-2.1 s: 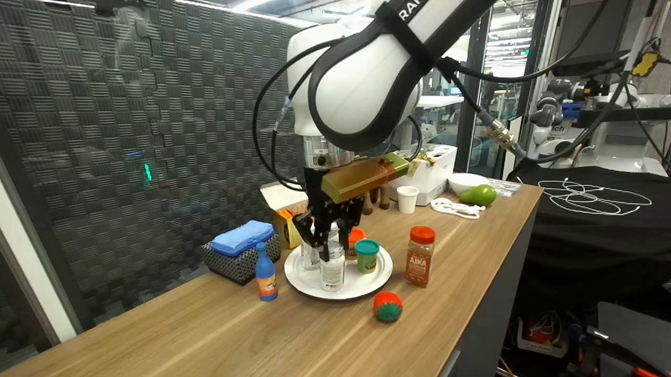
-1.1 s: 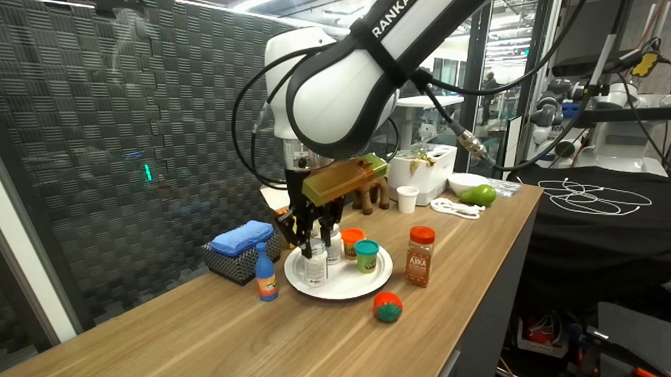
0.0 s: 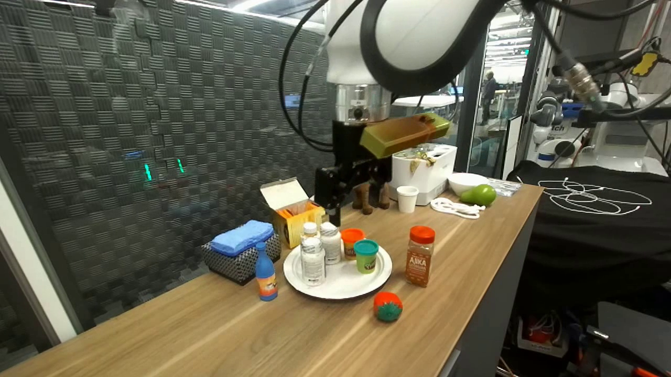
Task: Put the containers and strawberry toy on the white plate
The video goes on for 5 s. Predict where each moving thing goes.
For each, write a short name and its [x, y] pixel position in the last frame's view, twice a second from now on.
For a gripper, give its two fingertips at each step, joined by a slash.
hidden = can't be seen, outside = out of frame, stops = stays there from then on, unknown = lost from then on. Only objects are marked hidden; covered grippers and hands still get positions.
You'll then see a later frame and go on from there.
spice jar with red lid: [419, 257] [419, 257] [419, 257] [419, 257] [420, 257] [420, 257] [420, 257] [420, 257] [422, 255] [425, 251] [393, 241]
gripper: [371, 207]/[336, 224] [439, 206]/[408, 221] [442, 226]/[418, 239] [437, 241]/[417, 254] [438, 234]/[429, 242] [444, 238]/[435, 248] [449, 226]/[429, 249] [438, 224]/[415, 245] [430, 232]/[413, 246] [430, 231]/[416, 241] [396, 208]/[380, 217]

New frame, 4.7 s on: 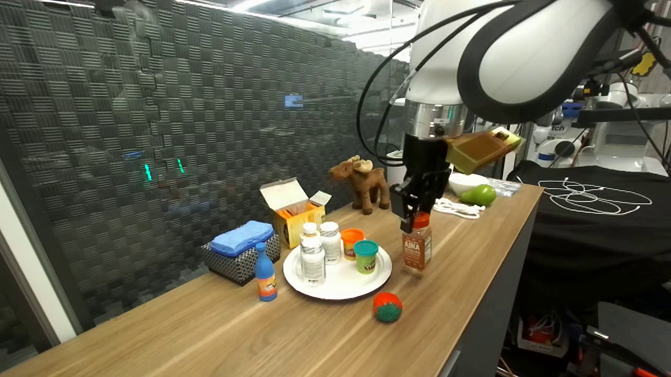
spice jar with red lid: [417, 242] [372, 240] [346, 248] [345, 255] [345, 253] [340, 248] [336, 246] stops
gripper: [422, 222]/[407, 231] [374, 210]/[357, 218] [350, 227]/[333, 235] [347, 234]/[331, 242] [352, 233]/[338, 243] [345, 227]/[331, 236] [340, 227]/[326, 235] [340, 226]/[323, 236] [338, 212]/[309, 228] [319, 224]/[278, 244] [347, 261]/[300, 283]

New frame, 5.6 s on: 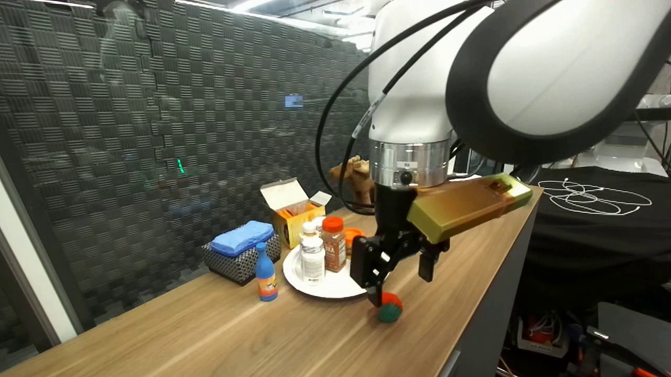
strawberry toy: [388, 307] [388, 307] [388, 307] [388, 307] [388, 308] [384, 300] [374, 285] [363, 277] [358, 271] [339, 273] [331, 274]
gripper: [423, 278]/[377, 302] [428, 268]/[385, 282] [421, 287]/[381, 296] [417, 296]/[378, 307] [404, 309]/[377, 318] [398, 307]/[377, 314] [385, 289]/[365, 296] [373, 283]/[354, 290] [367, 273]/[349, 279] [373, 265]/[340, 277] [367, 259]/[331, 275]

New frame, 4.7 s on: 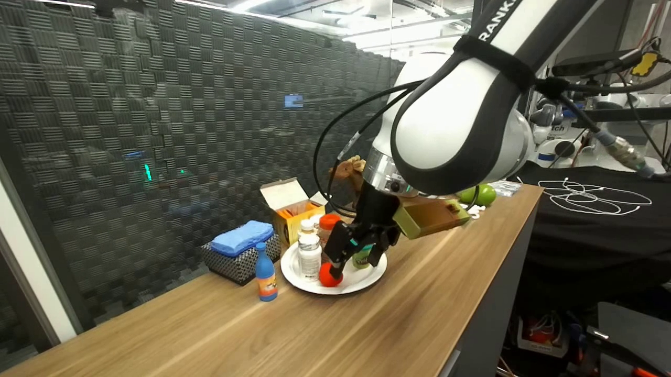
blue toy bottle: [265, 273] [265, 273] [265, 273] [265, 273] [265, 273] [265, 273] [263, 268] [261, 261] [259, 254] [290, 243] [322, 241]
gripper: [370, 265]/[335, 277] [359, 253]/[323, 272] [320, 240]/[286, 267] [295, 242]/[262, 268] [288, 233]/[256, 258] [283, 236]/[251, 260] [273, 248]/[258, 260] [264, 253]/[257, 258] [262, 234]/[254, 239] [290, 223]/[282, 229] [330, 205]/[322, 210]

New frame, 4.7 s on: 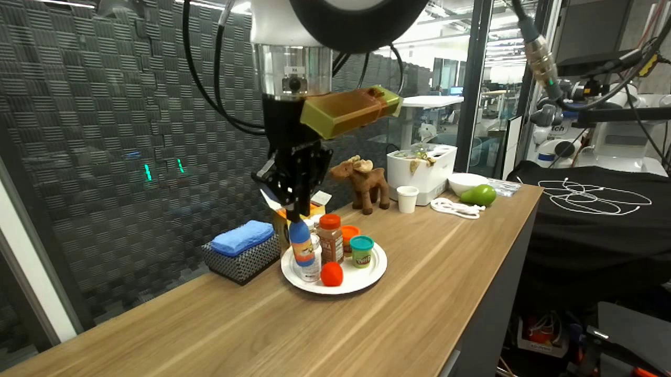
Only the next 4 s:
blue toy bottle: [301, 239] [333, 242] [365, 246] [363, 249] [356, 252] [350, 255] stops
gripper: [302, 213]/[294, 219] [344, 211]/[336, 216] [373, 225]/[367, 228] [372, 221]/[366, 223] [371, 230]/[365, 232] [357, 234]/[350, 237] [355, 235]/[349, 239] [354, 229]/[337, 242] [358, 189]/[329, 205]

